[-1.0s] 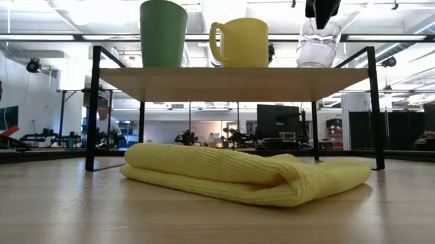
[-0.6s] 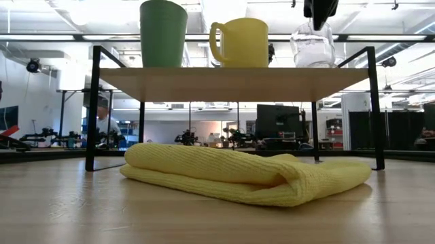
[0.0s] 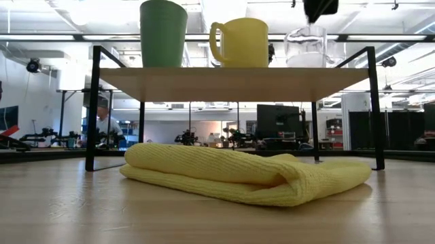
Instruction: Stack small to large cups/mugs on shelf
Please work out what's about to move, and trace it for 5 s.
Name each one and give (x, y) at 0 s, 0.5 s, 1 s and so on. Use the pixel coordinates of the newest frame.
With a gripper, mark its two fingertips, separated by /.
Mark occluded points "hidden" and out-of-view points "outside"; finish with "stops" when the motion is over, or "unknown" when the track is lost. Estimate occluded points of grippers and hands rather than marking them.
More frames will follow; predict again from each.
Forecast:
robot's left gripper: outside outside outside outside (101, 7)/outside (101, 16)/(100, 7) (100, 26)/(100, 18) (107, 32)/(105, 23) (107, 51)/(106, 42) stops
robot's right gripper: (311, 19)/(311, 22) outside outside outside outside outside outside outside (372, 3)/(367, 9) stops

